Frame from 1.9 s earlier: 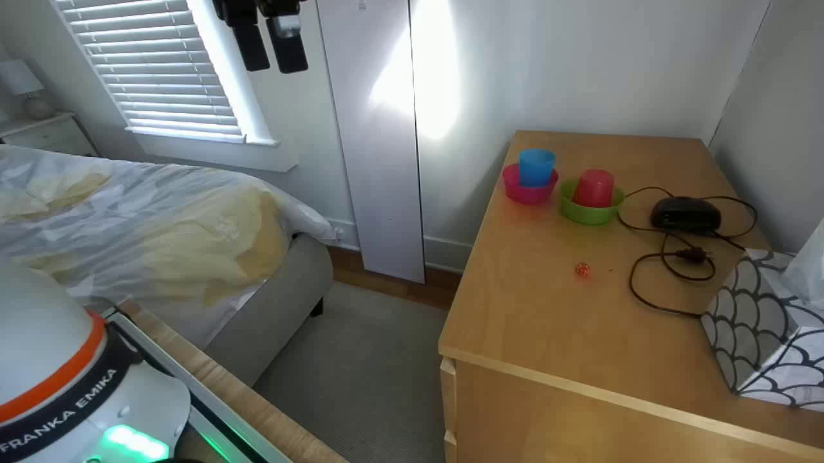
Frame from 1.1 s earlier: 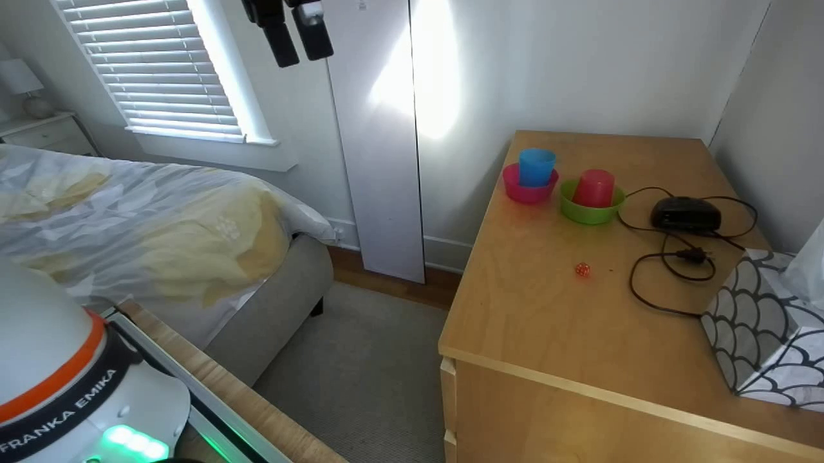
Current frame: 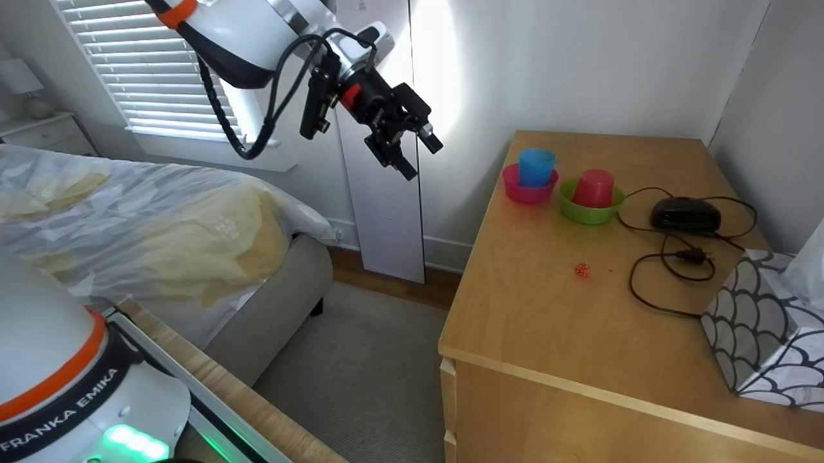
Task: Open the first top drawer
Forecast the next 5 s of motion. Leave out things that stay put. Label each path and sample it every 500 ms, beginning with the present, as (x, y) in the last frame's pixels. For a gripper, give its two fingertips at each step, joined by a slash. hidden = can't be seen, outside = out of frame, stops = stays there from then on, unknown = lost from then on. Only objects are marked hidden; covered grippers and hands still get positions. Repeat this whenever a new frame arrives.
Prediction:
gripper: (439, 149)/(415, 175) (444, 181)/(423, 201) (446, 176)/(425, 197) (447, 181)/(426, 201) (446, 207)/(426, 224) (460, 228)/(439, 241) (479, 238)/(457, 253) (482, 239)/(461, 254) (487, 235)/(469, 255) (488, 242)/(470, 263) (486, 241)/(465, 265)

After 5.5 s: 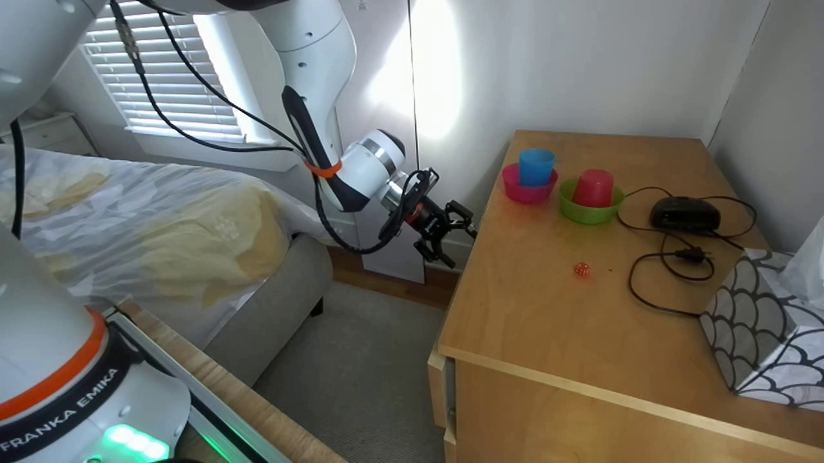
wooden drawer with gray sides: (525, 286) (511, 283) (483, 278) (470, 276) (459, 274) (456, 274) (456, 274) (456, 274) (456, 274) (455, 274) (448, 273)
gripper: (479, 239)/(455, 264) (466, 236)/(441, 260) (438, 230)/(410, 252) (420, 227)/(388, 244) (410, 227)/(374, 238) (384, 235)/(347, 237) (410, 197)/(371, 195) (439, 199)/(417, 195) (430, 222)/(429, 222) (427, 240)/(427, 240) (420, 237)/(420, 237)

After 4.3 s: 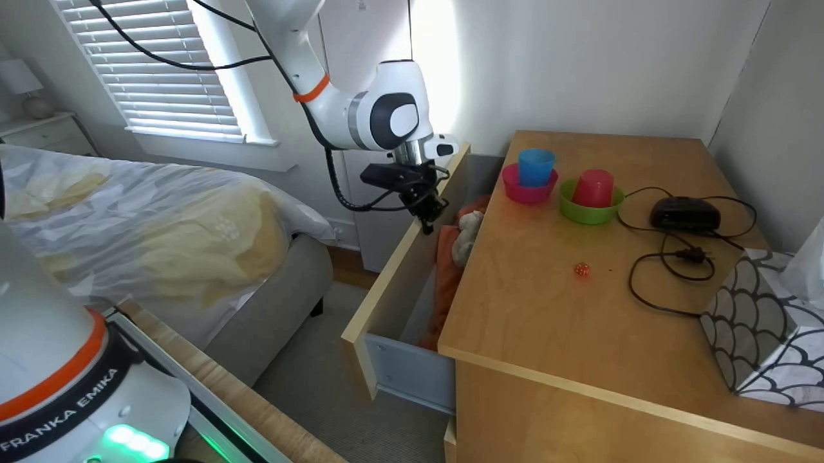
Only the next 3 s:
wooden drawer with gray sides: (456, 274) (455, 274) (439, 271) (421, 269) (412, 267) stops
gripper: (429, 232)/(428, 232) (425, 239)/(425, 238) (409, 236)/(408, 236) (385, 233)/(385, 233) (370, 238)/(369, 238) (379, 227)/(378, 227) (414, 190)/(393, 189)

